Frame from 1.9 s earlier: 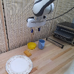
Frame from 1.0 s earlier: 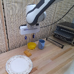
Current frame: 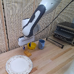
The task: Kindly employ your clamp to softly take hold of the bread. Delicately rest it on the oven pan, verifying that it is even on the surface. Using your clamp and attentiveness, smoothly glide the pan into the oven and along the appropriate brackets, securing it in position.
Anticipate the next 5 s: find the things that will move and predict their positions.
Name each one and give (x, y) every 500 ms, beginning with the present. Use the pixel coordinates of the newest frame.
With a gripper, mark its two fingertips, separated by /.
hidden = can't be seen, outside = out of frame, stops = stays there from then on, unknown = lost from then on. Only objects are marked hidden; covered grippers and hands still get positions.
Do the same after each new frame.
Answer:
golden bread loaf: (28, 53) (28, 53) (28, 53) (28, 53) (28, 53) (28, 46) (31, 38) (33, 32) (37, 29) (41, 26) (45, 25)
gripper: (30, 46)/(24, 48) (30, 50)/(24, 52) (29, 52)/(24, 55) (30, 52)/(25, 54) (29, 52)/(26, 54) (30, 45)/(26, 47) (33, 37)/(29, 38) (34, 31)/(30, 31) (36, 27)/(32, 27) (43, 25)/(38, 25) (48, 25)/(44, 25)

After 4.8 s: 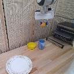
golden bread loaf: (43, 24) (48, 26) (52, 27) (57, 29) (60, 31) (61, 32) (61, 32) (60, 33) stops
gripper: (46, 25)/(42, 25) (50, 27)/(46, 26) (55, 28)/(51, 27) (60, 29)/(56, 28) (64, 31)/(60, 31) (64, 32)/(61, 31) (64, 31)/(60, 30) (65, 31)/(59, 30) (64, 28)/(58, 27) (65, 22)/(58, 22) (67, 20)/(60, 21)

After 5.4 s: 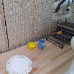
gripper: (66, 22)/(59, 23) (61, 16)/(54, 18) (58, 12)/(51, 14) (58, 11)/(52, 14) (58, 10)/(52, 15) (58, 11)/(53, 16) (54, 18)/(50, 23) (53, 24)/(50, 29) (59, 26)/(56, 31) (61, 29)/(59, 35) (62, 33)/(60, 38)

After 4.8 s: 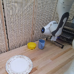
dark gray oven pan: (65, 33) (65, 33) (65, 33) (65, 33) (65, 33) (65, 33) (66, 33) (67, 32) (68, 31) (69, 30) (69, 30)
gripper: (61, 31)/(60, 37) (62, 33)/(60, 38) (62, 33)/(60, 38) (62, 34)/(61, 37) (62, 34)/(62, 36) (62, 34)/(62, 35) (62, 34)/(62, 35) (64, 33)/(63, 35) (66, 33)/(65, 35) (66, 33)/(65, 35) (63, 31)/(62, 35)

